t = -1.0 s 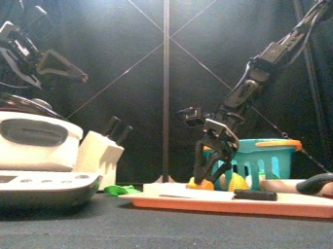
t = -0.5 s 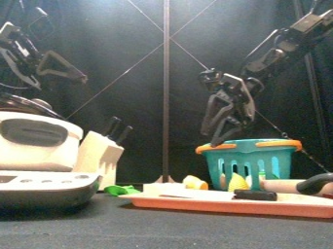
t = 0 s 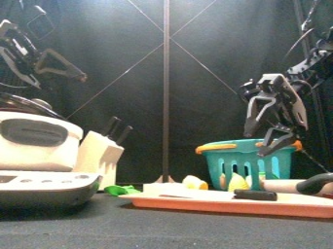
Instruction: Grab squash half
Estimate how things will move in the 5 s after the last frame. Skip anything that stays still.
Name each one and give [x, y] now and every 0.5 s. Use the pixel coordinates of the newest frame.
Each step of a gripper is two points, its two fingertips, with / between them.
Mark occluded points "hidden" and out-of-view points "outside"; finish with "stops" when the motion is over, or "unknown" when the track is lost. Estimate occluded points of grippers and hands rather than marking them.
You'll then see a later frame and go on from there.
yellow squash half: hidden hidden hidden hidden hidden [308, 182] [310, 180] [310, 180] [312, 182] stops
white pan with black handle: [299, 187] [299, 187] [299, 187] [299, 187] [299, 187] [301, 187] [301, 187] [294, 187] [291, 187] [292, 185] [292, 183]
right gripper: [248, 136]/[261, 155] [252, 130]/[271, 150] [278, 148]/[295, 159] [290, 169]/[307, 178] [295, 182]/[310, 186] [296, 184]/[306, 186] [295, 183]/[300, 184] [290, 174]/[295, 176] [289, 168]/[298, 172] [293, 176]/[307, 181] [293, 182]/[307, 185]

